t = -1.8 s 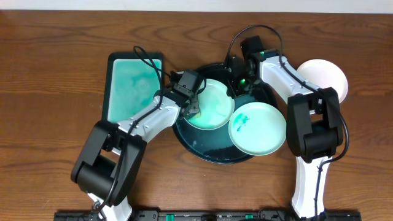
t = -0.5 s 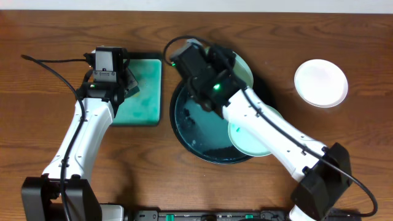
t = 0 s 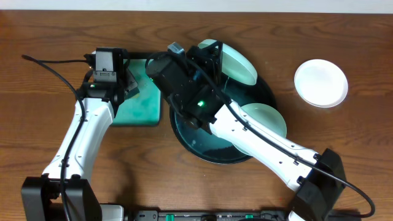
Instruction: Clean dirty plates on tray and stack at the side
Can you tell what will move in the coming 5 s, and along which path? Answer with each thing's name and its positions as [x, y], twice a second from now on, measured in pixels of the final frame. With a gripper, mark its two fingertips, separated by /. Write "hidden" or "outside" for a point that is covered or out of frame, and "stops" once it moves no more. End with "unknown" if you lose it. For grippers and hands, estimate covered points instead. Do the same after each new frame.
mint green plate: [228, 63] [243, 71] [296, 72] [319, 79] [321, 82] stops
mint green plate: [257, 130] [257, 130] [257, 130] [257, 130] [257, 130] [257, 130] [257, 130] [251, 124] [242, 114] [225, 98] [216, 106]
green and yellow sponge: [128, 88] [128, 88] [128, 88] [128, 88] [128, 88] [128, 88] [128, 88] [128, 88] [128, 87] [130, 85] [137, 88]
robot's left gripper: [120, 71]/[122, 70] [120, 72]/[122, 71] [120, 72]/[122, 71] [120, 72]/[122, 71] [120, 72]/[122, 71] [120, 71]/[122, 70] [120, 71]/[122, 70] [120, 71]/[122, 70] [120, 71]/[122, 70] [123, 69]/[124, 68] [132, 73]/[134, 72]
robot's right gripper: [221, 43]/[221, 43] [255, 53]/[255, 53] [328, 71]/[328, 71] [351, 92]/[352, 93] [341, 82]/[352, 92] [290, 86]/[317, 96] [272, 126]/[291, 132] [270, 133]/[276, 136] [269, 120]/[269, 120] [249, 102]/[249, 102] [238, 108]/[249, 110]

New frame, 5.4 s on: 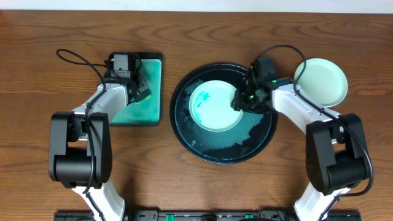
mint green plate: [216, 106] [212, 105] [211, 105] [209, 106] [209, 106] [208, 106] [208, 107] [210, 108] [212, 109] [220, 97] [230, 79]
green and yellow sponge: [139, 90] [139, 90] [152, 87] [198, 99] [211, 104] [197, 99] [196, 99] [198, 101] [177, 91] [149, 88] [137, 89]
robot's left gripper: [135, 77]/[136, 77] [134, 76]/[135, 76] [140, 62]/[141, 61] [203, 85]/[204, 85] [217, 94]/[219, 94] [195, 88]/[196, 88] [202, 87]/[203, 87] [202, 95]/[203, 95] [177, 84]/[179, 84] [133, 70]/[135, 70] [132, 77]/[136, 75]
robot's right gripper: [232, 105]/[245, 108] [236, 106]/[236, 106] [235, 106]/[235, 106] [234, 106]/[234, 106] [233, 106]/[233, 106] [233, 107]/[233, 107] [233, 108]/[233, 108] [233, 108]/[233, 108] [233, 109]/[233, 109] [244, 85]/[244, 85] [240, 61]/[240, 61]

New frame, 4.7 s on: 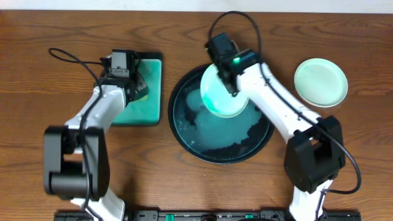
mint green plate: [225, 90] [232, 72] [233, 69] [230, 70] [229, 75] [235, 81] [263, 82] [296, 81] [322, 80] hidden hidden
robot's left gripper: [131, 75]/[133, 74] [127, 78]/[136, 73] [119, 76]/[138, 66] stops
robot's right gripper: [246, 74]/[246, 74] [234, 54]/[234, 54] [231, 52]/[231, 52] [227, 53]/[227, 53] [227, 63]/[227, 63] [235, 65]/[235, 65] [303, 53]/[303, 53] [352, 77]/[352, 77] [348, 87]/[353, 94] [329, 85]/[345, 104] [276, 84]/[309, 86]

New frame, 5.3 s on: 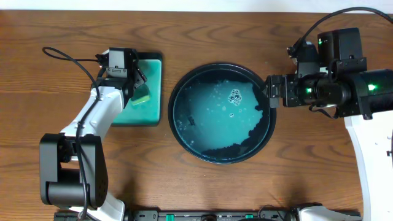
robot's left gripper: [118, 75]/[137, 65] [118, 75]/[137, 65] [118, 75]/[137, 65] [118, 75]/[137, 65] [118, 75]/[137, 65] [118, 75]/[137, 65] [118, 78]/[137, 67] [122, 93]/[144, 88] [118, 105]/[143, 110] [112, 122]/[138, 126] [107, 121]/[135, 124]
robot's right gripper: [262, 91]/[295, 89] [266, 97]/[300, 96] [278, 112]/[312, 109] [283, 126]/[317, 123] [280, 127]/[312, 124] stops

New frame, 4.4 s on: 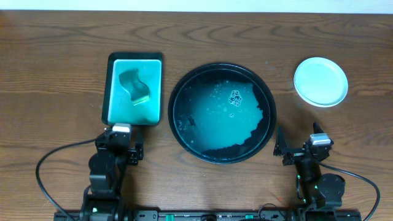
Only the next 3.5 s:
robot's left gripper: [114, 122]/[140, 126] [108, 121]/[136, 125] [104, 121]/[132, 123] stops

